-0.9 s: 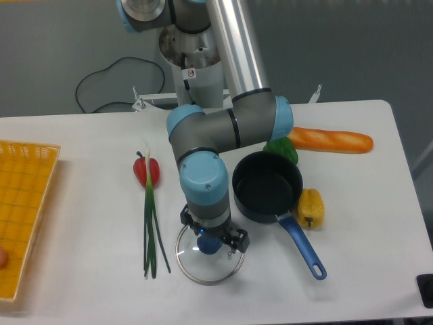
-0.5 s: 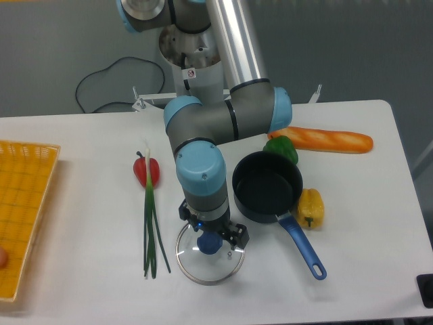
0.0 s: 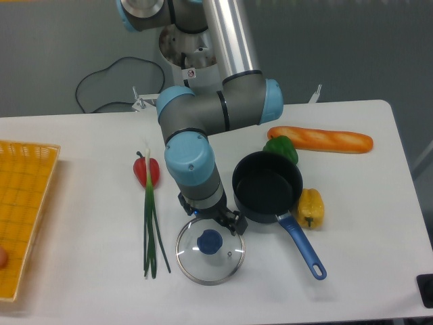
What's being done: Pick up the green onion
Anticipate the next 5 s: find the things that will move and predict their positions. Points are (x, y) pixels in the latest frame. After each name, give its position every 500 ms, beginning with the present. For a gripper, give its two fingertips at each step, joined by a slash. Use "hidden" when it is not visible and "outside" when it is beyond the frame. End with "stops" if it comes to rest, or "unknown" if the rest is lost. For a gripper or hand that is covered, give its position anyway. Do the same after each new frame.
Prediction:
gripper: (234, 230)/(201, 213) (225, 224)/(190, 213) (222, 224)/(186, 216) (215, 225)/(181, 216) (206, 223)/(171, 216) (182, 216)/(148, 211) (171, 214)/(137, 209) (167, 209)/(135, 203) (165, 199)/(134, 193) (163, 196)/(132, 189) (164, 191)/(136, 184)

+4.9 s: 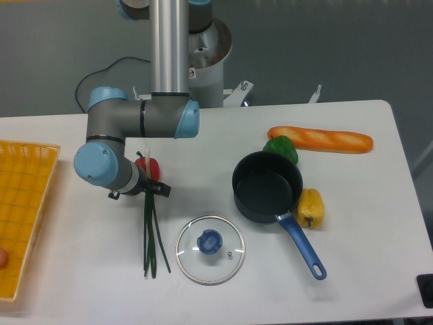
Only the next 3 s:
green onion: (151, 215) (147, 215) (136, 215) (137, 218) (163, 208) (190, 199) (205, 194)
gripper: (164, 192)/(135, 184) (156, 191)/(142, 187) (149, 190)/(144, 189) (150, 193)/(145, 191) (172, 188)/(166, 185) (212, 178)/(206, 174) (243, 170)/(237, 166)

